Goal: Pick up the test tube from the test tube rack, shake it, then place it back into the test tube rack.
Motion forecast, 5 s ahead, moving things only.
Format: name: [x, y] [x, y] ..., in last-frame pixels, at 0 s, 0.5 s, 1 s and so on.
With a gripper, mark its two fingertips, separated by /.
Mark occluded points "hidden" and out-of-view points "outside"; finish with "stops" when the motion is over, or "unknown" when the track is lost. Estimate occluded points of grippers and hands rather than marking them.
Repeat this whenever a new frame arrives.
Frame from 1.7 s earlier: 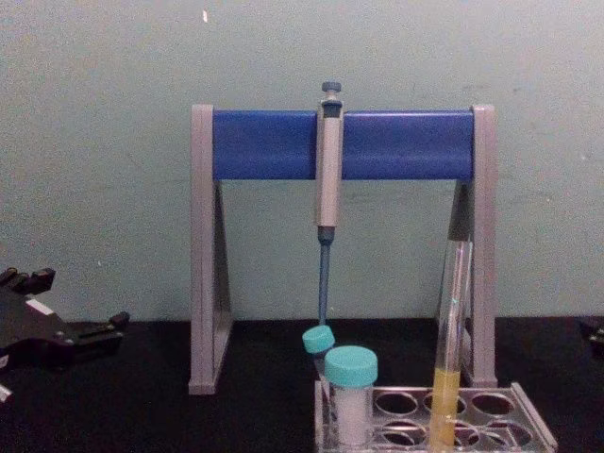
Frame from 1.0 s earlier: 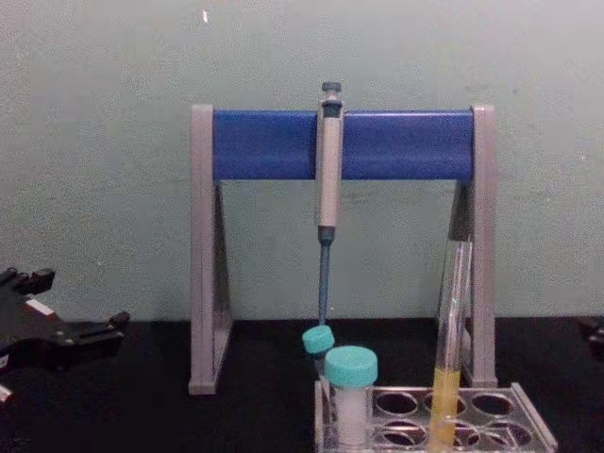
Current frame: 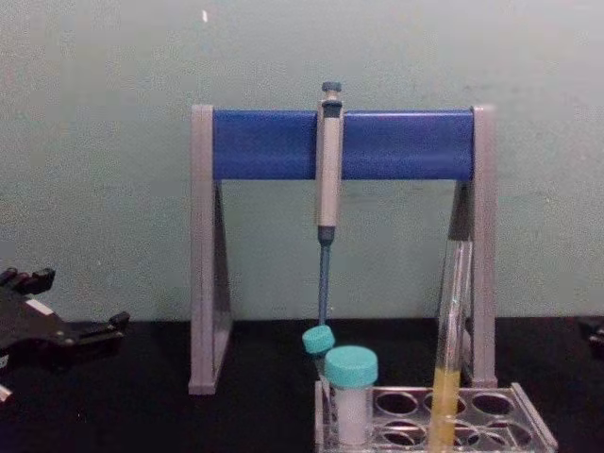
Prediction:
robot's right gripper: [587, 324]/outside [587, 324]/outside [585, 325]/outside [542, 329]/outside [469, 348]/[531, 324] [408, 331]/[470, 314] [397, 314]/[458, 299] [398, 314]/[456, 300] [410, 309]/[444, 301] [422, 307]/[437, 304] [423, 304]/[438, 300]

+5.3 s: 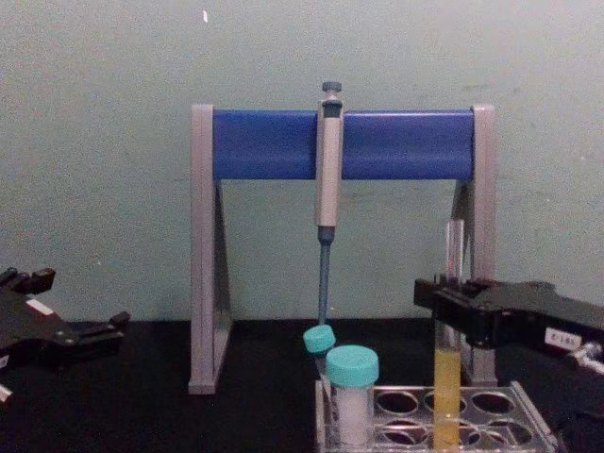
glass test tube with yellow liquid: [449, 340] [458, 275] [460, 238] [465, 253] [470, 267] [468, 273] [438, 242] [476, 243] [505, 251] [489, 277] [426, 253]
robot's right gripper: [422, 288]/[437, 283] [432, 221]/[448, 215] [434, 186]/[450, 181] [456, 184]/[472, 179] [502, 208]/[518, 202] [424, 216]/[439, 210] [417, 189]/[433, 185] [444, 188]/[460, 184] [488, 201]/[504, 195] [457, 225]/[472, 219] [400, 198]/[415, 194]

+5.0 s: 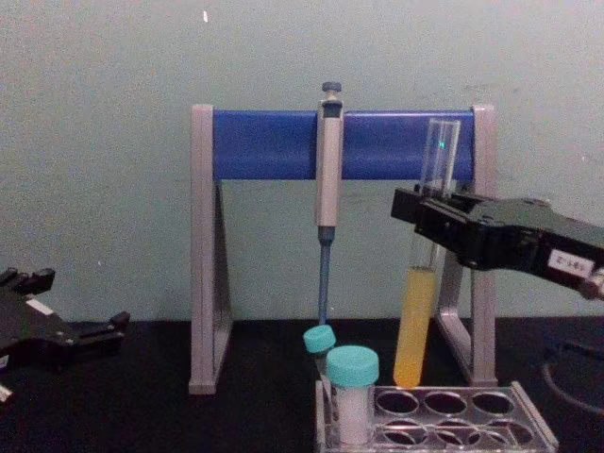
glass test tube with yellow liquid: [426, 253] [443, 240] [463, 239] [505, 252] [486, 274] [458, 245] [446, 228] [461, 228] [462, 229] [461, 229] [463, 225]
robot's right gripper: [400, 198]/[415, 194] [420, 190]/[436, 186] [442, 189]/[458, 185] [488, 204]/[504, 198] [443, 218]/[458, 212] [400, 183]/[415, 178] [434, 179]/[450, 174] [439, 178]/[455, 173] [439, 180]/[455, 175] [438, 180]/[454, 175] [440, 175]/[456, 170]

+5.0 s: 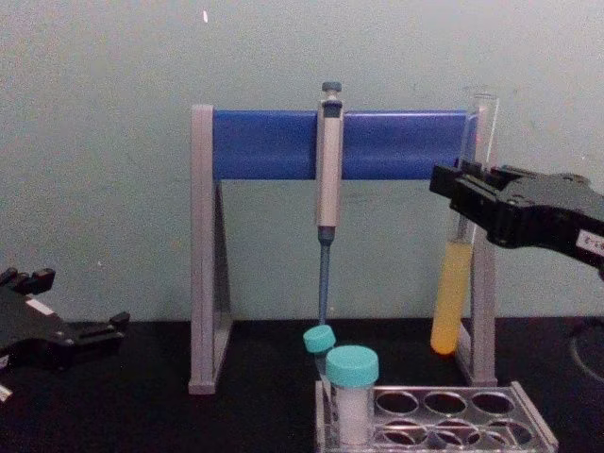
glass test tube with yellow liquid: [463, 225] [470, 277] [464, 280] [459, 295] [456, 324] [456, 343] [454, 352] [452, 355] [444, 351] stops
robot's right gripper: [440, 175]/[456, 170] [444, 223]/[460, 217] [439, 229]/[455, 223] [432, 242]/[448, 236] [431, 274]/[447, 268] [432, 294]/[448, 288] [430, 309]/[446, 303] [428, 313]/[444, 307] [414, 316]/[452, 301] [401, 323]/[466, 297] [424, 316]/[489, 289]

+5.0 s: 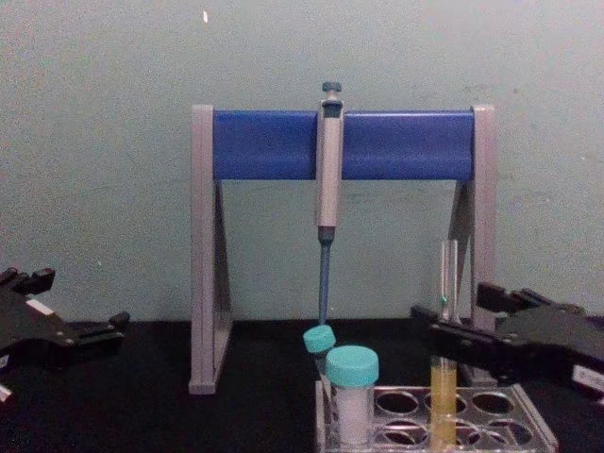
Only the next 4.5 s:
robot's right gripper: [424, 316]/[489, 289] [535, 299]/outside [547, 365]/outside [541, 395]/outside stops

